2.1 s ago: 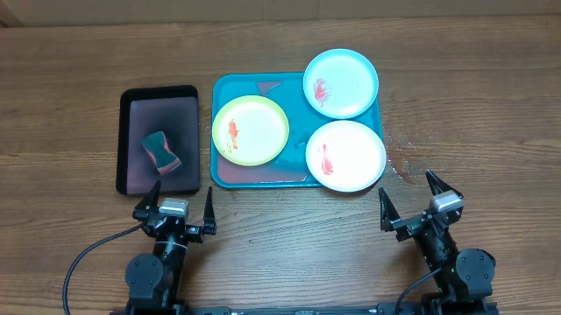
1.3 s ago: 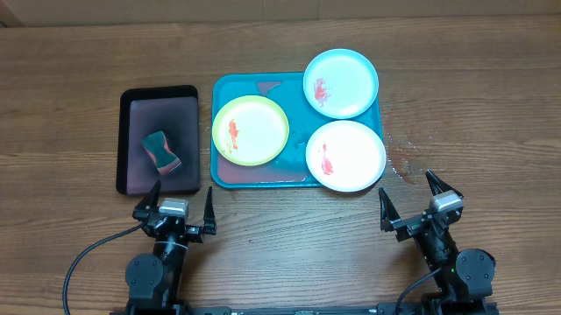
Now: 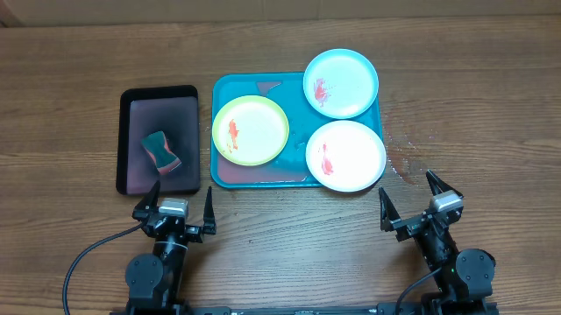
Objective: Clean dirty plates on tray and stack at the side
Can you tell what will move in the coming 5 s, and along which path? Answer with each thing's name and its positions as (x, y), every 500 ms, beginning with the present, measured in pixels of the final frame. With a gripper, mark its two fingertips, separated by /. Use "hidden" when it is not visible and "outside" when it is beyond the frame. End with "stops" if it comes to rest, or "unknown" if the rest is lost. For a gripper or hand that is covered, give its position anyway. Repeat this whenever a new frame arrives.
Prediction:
robot's left gripper: (160, 182)/(208, 188) (161, 182)/(209, 187) (140, 180)/(192, 181) (121, 152)/(179, 149) (123, 111)/(181, 106) (170, 112)/(193, 107) (131, 143)/(163, 124) (119, 142)/(160, 117) (120, 138)/(157, 115) (139, 142)/(151, 135) (131, 156)/(146, 145)
robot's right gripper: (381, 187)/(427, 171) (383, 184)/(429, 168) (384, 183)/(431, 164) (384, 144)/(434, 123) (366, 102)/(409, 90) (350, 96)/(384, 97) (305, 106)/(327, 107) (291, 124)/(303, 123) (287, 130)/(296, 130) (292, 130)/(292, 130) (292, 130)/(292, 130)

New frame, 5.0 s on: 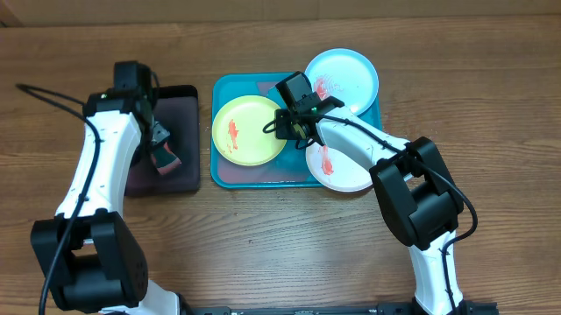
green and pink sponge: (161, 152) (161, 152) (161, 152) (161, 152) (161, 152) (160, 150) (157, 143) (154, 137) (157, 145) (161, 151) (162, 152)
robot's left gripper: (131, 156)/(146, 145) (142, 151)/(156, 143) (151, 158)/(160, 152) (149, 149)/(159, 143) (158, 162)/(172, 154) (152, 155)/(166, 147) (160, 154)/(162, 153) (154, 140)/(154, 140) (156, 147)/(156, 147) (161, 150)/(161, 150) (162, 150)/(162, 150)

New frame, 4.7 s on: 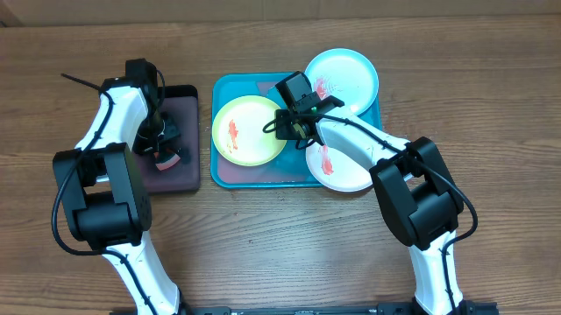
green and pink sponge: (161, 151) (163, 152) (163, 152) (164, 152) (164, 152) (164, 152) (166, 154) (171, 152) (178, 127) (224, 119) (233, 135)
robot's left gripper: (161, 150)/(162, 150) (163, 152)/(163, 151) (163, 152)/(163, 152) (166, 151)/(166, 151) (166, 152)/(167, 152) (167, 156)/(167, 156) (167, 156)/(167, 156) (165, 143)/(165, 142) (163, 119)/(163, 119) (224, 113)/(225, 113) (234, 135)/(235, 135)

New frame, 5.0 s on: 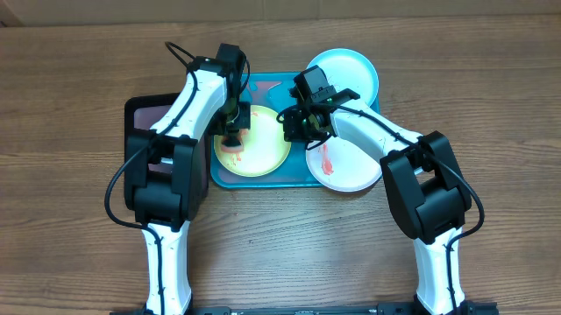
green and pink sponge: (233, 135) (237, 128) (239, 130) (239, 148) (236, 137) (220, 122) (199, 106) (187, 106) (177, 109) (167, 113) (169, 110)
yellow plate: (252, 141) (253, 137) (254, 136) (254, 139) (255, 138) (256, 137) (257, 137) (259, 122) (262, 104) (264, 86) (261, 105)
robot's left gripper: (234, 135)/(235, 135) (264, 137)/(264, 137) (233, 129)/(233, 129) (255, 143)/(255, 143) (230, 130)/(230, 130) (261, 138)/(262, 138) (207, 103)/(207, 103) (163, 99)/(163, 99) (162, 111)/(163, 111) (166, 109)/(166, 109) (168, 106)/(168, 106)
robot's right gripper: (294, 137)/(294, 137) (296, 134)/(296, 134) (296, 135)/(296, 135) (296, 135)/(296, 135) (296, 134)/(296, 134) (297, 135)/(297, 135) (297, 135)/(297, 135) (303, 110)/(303, 110) (296, 96)/(296, 96) (292, 91)/(292, 91) (300, 110)/(300, 110)

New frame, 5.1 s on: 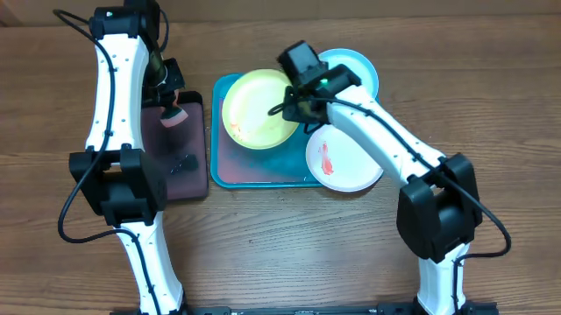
green and pink sponge: (170, 109) (179, 107) (181, 106) (190, 106) (217, 109) (235, 117) (240, 130) (246, 126) (246, 140) (231, 127) (202, 99)
yellow plate: (260, 109) (255, 138) (255, 139) (255, 139) (257, 132) (259, 128) (259, 128) (259, 126) (259, 129) (260, 126) (264, 124)
robot's left gripper: (170, 105)/(170, 105) (178, 103)/(178, 103) (180, 102)/(180, 102) (189, 101)/(189, 101) (209, 98)/(209, 98) (236, 117)/(236, 117) (239, 127)/(239, 127) (252, 123)/(253, 123) (236, 140)/(236, 140) (252, 127)/(253, 127) (197, 93)/(198, 93)
robot's right gripper: (303, 115)/(303, 115) (293, 143)/(300, 144) (290, 135)/(304, 134) (294, 132)/(295, 132) (301, 136)/(301, 136) stops

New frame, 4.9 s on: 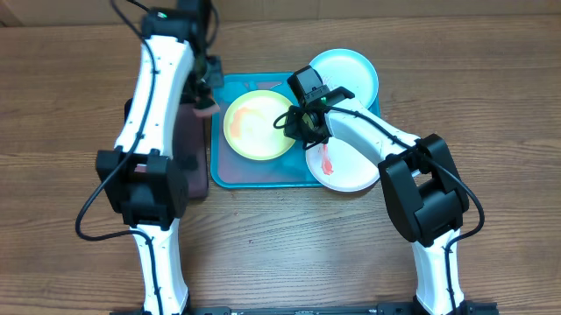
green and pink sponge: (204, 100) (193, 97) (177, 94) (174, 94) (175, 97) (197, 108) (220, 123) (203, 112) (215, 119) stops
yellow plate: (261, 125) (276, 121) (271, 96) (267, 89) (273, 114) (335, 117) (425, 113) (419, 123) stops
robot's left gripper: (205, 95)/(205, 95) (192, 90)/(192, 90) (174, 87)/(175, 87) (171, 87)/(172, 87) (172, 87)/(172, 87) (196, 107)/(197, 107) (219, 116)/(220, 116) (203, 104)/(203, 104) (213, 111)/(214, 111) stops
robot's right gripper: (303, 136)/(303, 136) (317, 123)/(317, 123) (305, 104)/(305, 104) (296, 96)/(296, 96) (298, 110)/(298, 110) (361, 113)/(361, 113) (465, 133)/(465, 133) (445, 139)/(467, 156) (411, 133)/(433, 145) (378, 164)/(393, 167) (380, 170)/(385, 171)

